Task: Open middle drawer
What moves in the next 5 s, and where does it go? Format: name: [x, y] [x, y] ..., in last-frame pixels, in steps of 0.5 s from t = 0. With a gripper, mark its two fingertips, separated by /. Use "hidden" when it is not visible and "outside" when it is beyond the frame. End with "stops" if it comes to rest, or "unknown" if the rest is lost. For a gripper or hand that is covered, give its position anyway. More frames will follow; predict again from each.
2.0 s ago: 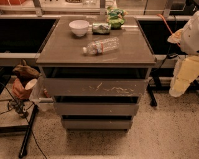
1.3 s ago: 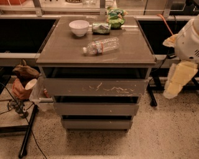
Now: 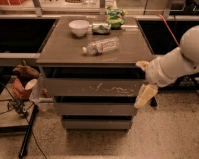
robot gripper: [136, 64]/[137, 107] [126, 76]/[127, 114] [119, 81]/[121, 118] [117, 93]/[114, 126] [115, 101]/[107, 131] [114, 100]/[106, 130] [111, 98]/[102, 125] [109, 96]/[99, 122] [107, 96]/[97, 122] [105, 97]/[96, 123] [103, 98]/[95, 125]

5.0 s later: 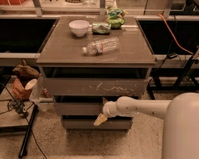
gray drawer: [96, 107] [96, 107] [96, 107] [96, 108] [96, 109] [96, 109] [96, 110] [96, 113] [96, 113] [96, 114] [96, 115]
robot gripper: [103, 98]/[95, 125] [102, 99]/[95, 125] [101, 99]/[93, 127] [101, 101]/[93, 130] [101, 102]/[93, 131] [101, 103]/[93, 132] [101, 104]/[94, 133] [102, 109]/[95, 139] [102, 110]/[94, 140] [103, 111]/[94, 142] [104, 119]/[95, 150]

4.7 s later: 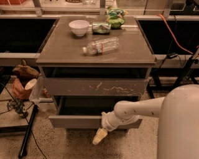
gray drawer: [96, 115] [96, 115] [96, 115] [96, 115] [96, 115] [96, 115] [96, 115] [96, 116] [96, 117] [96, 120] [95, 122]
robot gripper: [103, 112]/[94, 143] [105, 122]/[96, 154] [106, 125]/[97, 157] [105, 122]/[96, 153] [104, 115]/[96, 145] [104, 110]/[96, 139] [102, 109]/[95, 137] [101, 112]/[94, 140] [101, 114]/[93, 144] [101, 119]/[93, 150] [101, 122]/[93, 154]

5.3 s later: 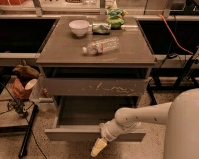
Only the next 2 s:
robot gripper: [101, 124]/[93, 155] [101, 125]/[92, 157] [101, 126]/[92, 158] [103, 127]/[94, 158] [106, 125]/[97, 157]

